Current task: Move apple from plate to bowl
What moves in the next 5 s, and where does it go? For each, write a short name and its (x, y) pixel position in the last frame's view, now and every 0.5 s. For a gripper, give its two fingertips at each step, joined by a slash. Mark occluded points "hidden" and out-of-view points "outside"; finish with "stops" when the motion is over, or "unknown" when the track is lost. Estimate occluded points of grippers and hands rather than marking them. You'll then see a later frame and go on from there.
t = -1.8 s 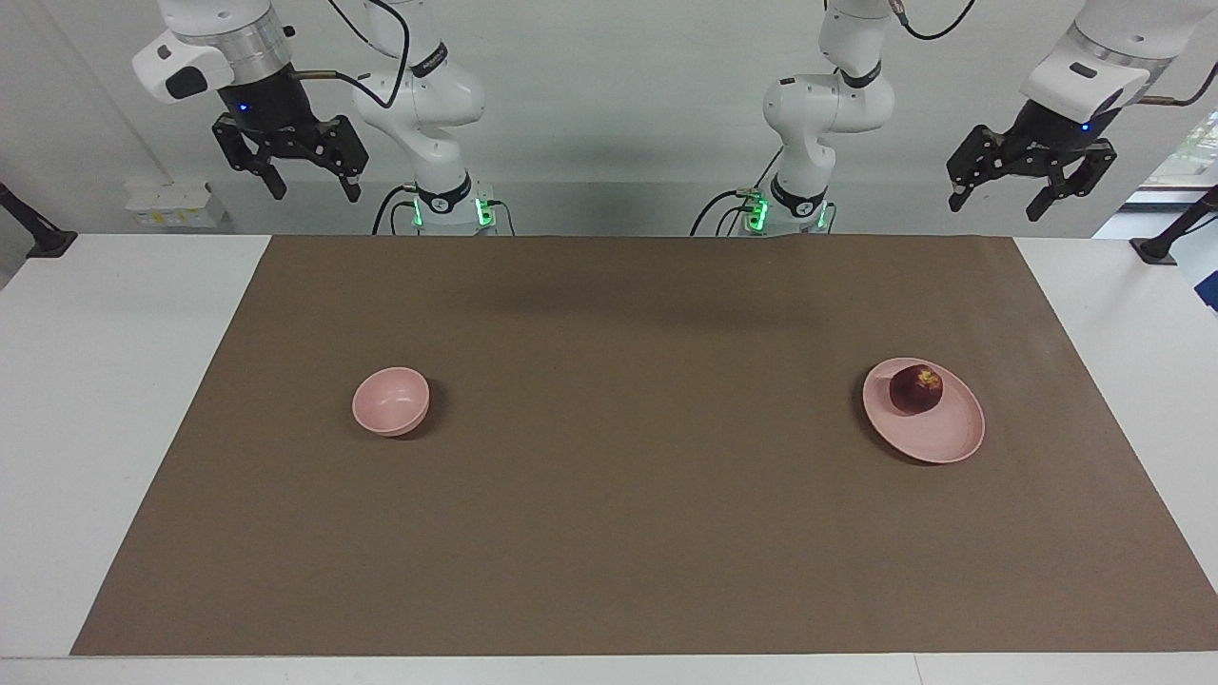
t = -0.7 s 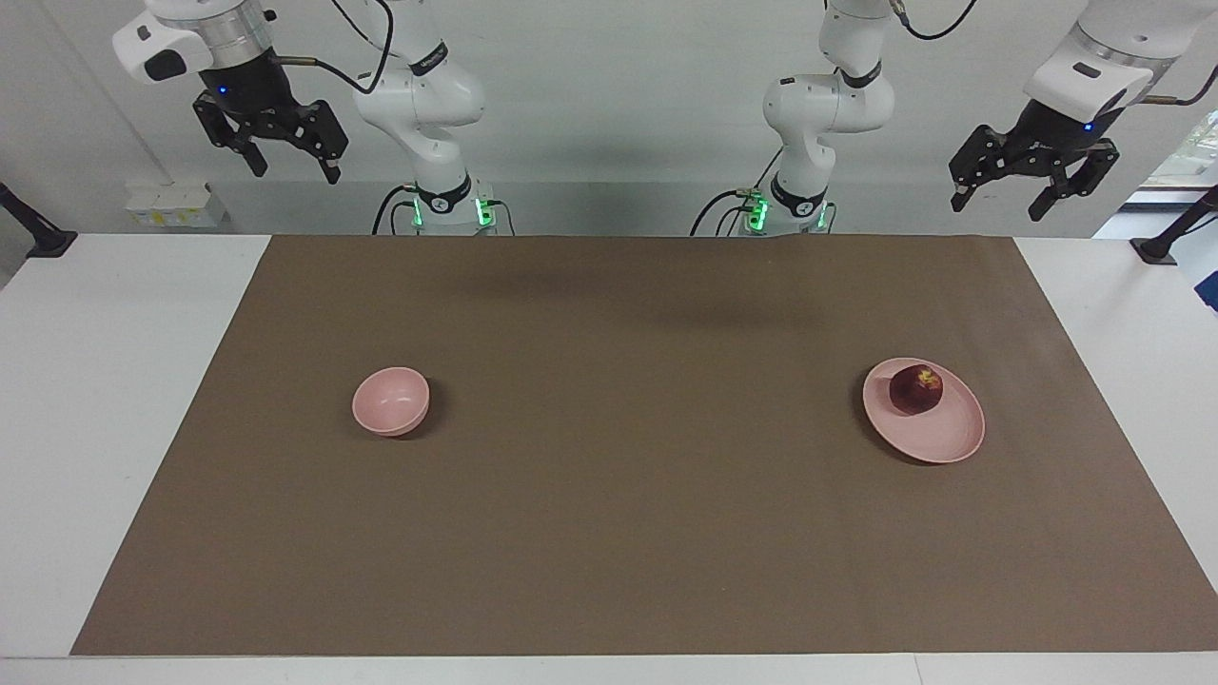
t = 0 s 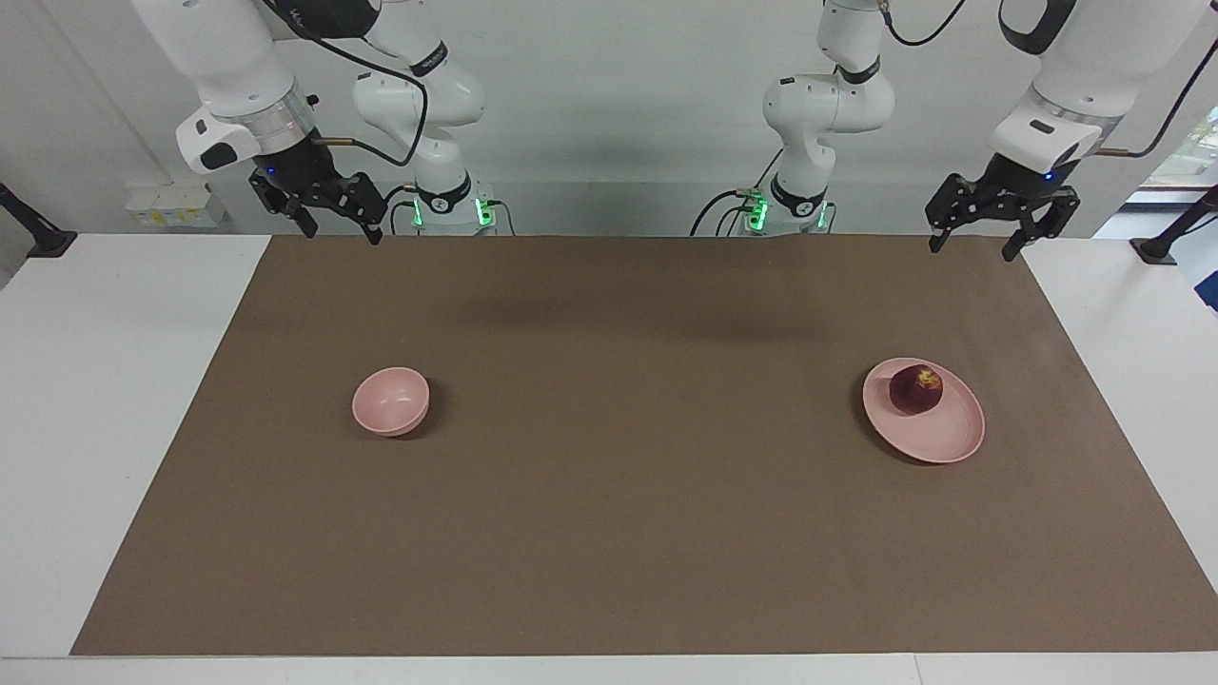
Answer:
dark red apple: (915, 388) (915, 388) (915, 388) (914, 390) (923, 391) (911, 388) (840, 384) (776, 403) (741, 426) (696, 415) (684, 405)
robot's left gripper: (936, 250)/(1004, 257) (909, 315)/(969, 321) (908, 368)/(963, 372) (895, 384)/(941, 387) (902, 387)/(937, 389) (912, 380)/(949, 384) (819, 370)/(855, 378) (770, 393)/(806, 401) (732, 420)/(768, 429) (676, 398)/(712, 408) (671, 393)/(708, 403)
robot's right gripper: (316, 233)/(376, 240) (375, 250)/(429, 259) (498, 332)/(546, 344) (580, 360)/(620, 378) (610, 371)/(641, 393) (666, 388)/(675, 417) (690, 391)/(678, 432) (690, 393)/(675, 436) (692, 390)/(680, 433) (678, 397)/(669, 439) (686, 398)/(682, 431)

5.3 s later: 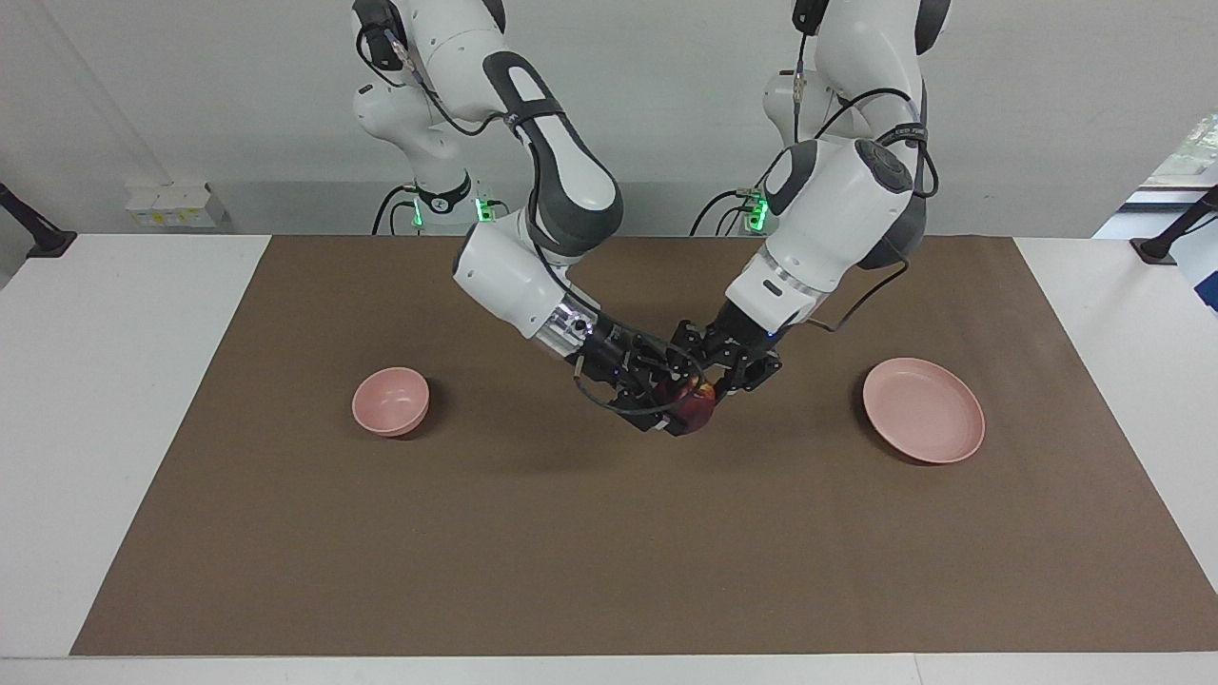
dark red apple: (683, 403) (681, 403) (680, 403) (662, 398) (573, 411) (491, 394) (406, 367) (385, 373) (386, 392) (385, 401) (383, 401)
robot's left gripper: (671, 391)/(707, 401) (663, 377)/(719, 392) (681, 368)/(735, 381) (743, 381)/(798, 386) (803, 387)/(864, 391) (865, 309)/(933, 313) (943, 237)/(1015, 246) (945, 202)/(1017, 212) (945, 202)/(1017, 212) (953, 199)/(1024, 208) (958, 197)/(1030, 206)
robot's right gripper: (685, 396)/(682, 430) (682, 399)/(680, 431) (677, 402)/(680, 430) (651, 402)/(668, 422) (551, 422)/(584, 438) (467, 363)/(510, 375) (370, 346)/(415, 351) (368, 380)/(412, 382) (366, 396)/(409, 398) (364, 407)/(407, 410) (355, 410)/(411, 412)

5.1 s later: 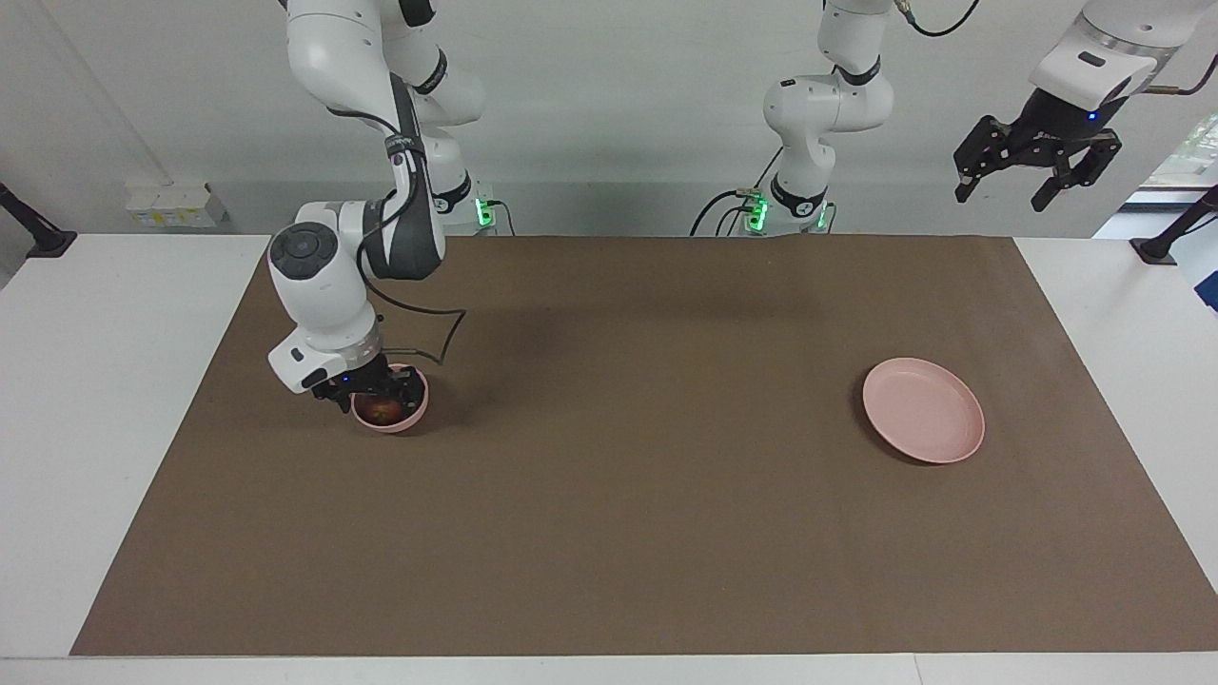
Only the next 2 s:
robot's right gripper: (349, 408)/(406, 410) (299, 315)/(364, 321) (263, 188)/(334, 196) (253, 182)/(323, 190) (262, 187)/(331, 192)

